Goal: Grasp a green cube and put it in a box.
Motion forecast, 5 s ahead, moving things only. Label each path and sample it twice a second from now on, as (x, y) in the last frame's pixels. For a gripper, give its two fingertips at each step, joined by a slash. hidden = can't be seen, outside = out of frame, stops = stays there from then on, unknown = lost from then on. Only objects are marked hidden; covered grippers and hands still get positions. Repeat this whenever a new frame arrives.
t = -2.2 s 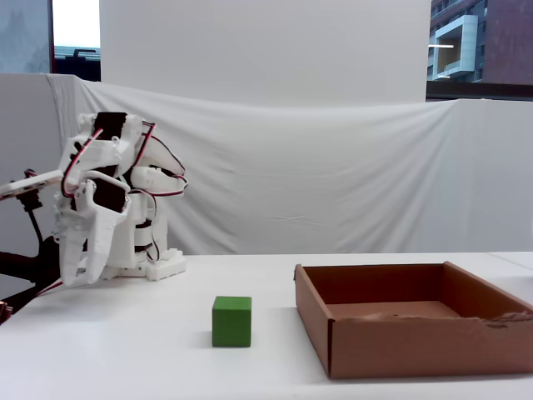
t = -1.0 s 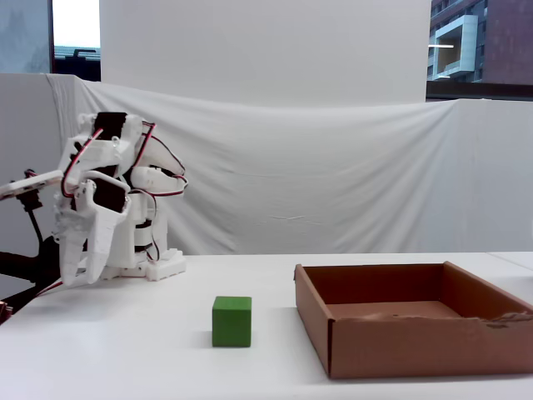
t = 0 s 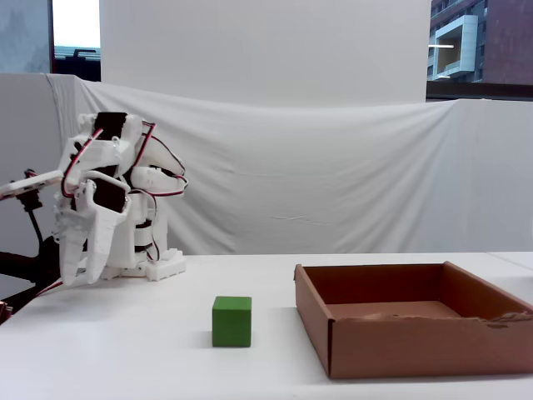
gripper: (67, 284)/(90, 283) (77, 283)/(104, 281) (92, 266)/(126, 265) (130, 267)/(173, 262) (156, 279)/(203, 276) (161, 284)/(211, 284) (165, 291)/(221, 291) (175, 300)/(242, 298) (200, 305)/(266, 302) (207, 312)/(270, 310) (205, 315)/(264, 314)

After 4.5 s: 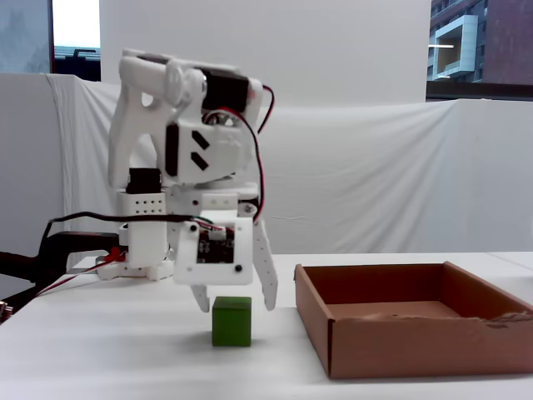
green cube: (232, 322) (232, 322) (228, 322) (223, 321) (222, 309) (241, 277) (274, 238) (297, 234) (312, 245) (328, 256) (337, 270)
gripper: (207, 312)/(270, 310) (205, 315)/(264, 314) (204, 318)/(254, 318) (202, 319)/(247, 320) (201, 307)/(245, 309) (221, 277)/(263, 275) (253, 239)/(293, 232) (277, 238)/(316, 223) (293, 249)/(330, 234) (308, 259)/(343, 244) (315, 273)/(350, 259)

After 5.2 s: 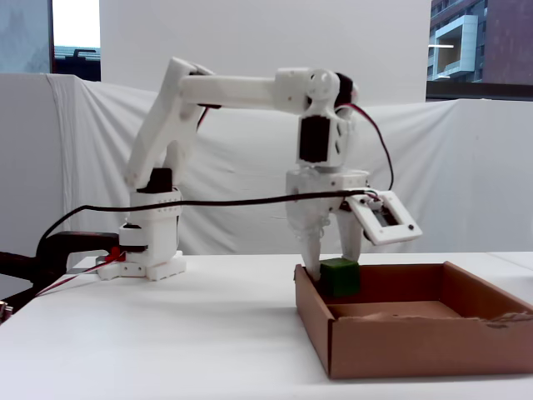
green cube: (339, 277) (343, 291) (342, 295) stops
gripper: (317, 280)/(352, 266) (322, 292)/(356, 279) (324, 284)/(357, 276) (306, 261)/(342, 256) (229, 235)/(271, 229) (129, 249)/(171, 245) (102, 274)/(134, 272) (84, 287)/(109, 285) stops

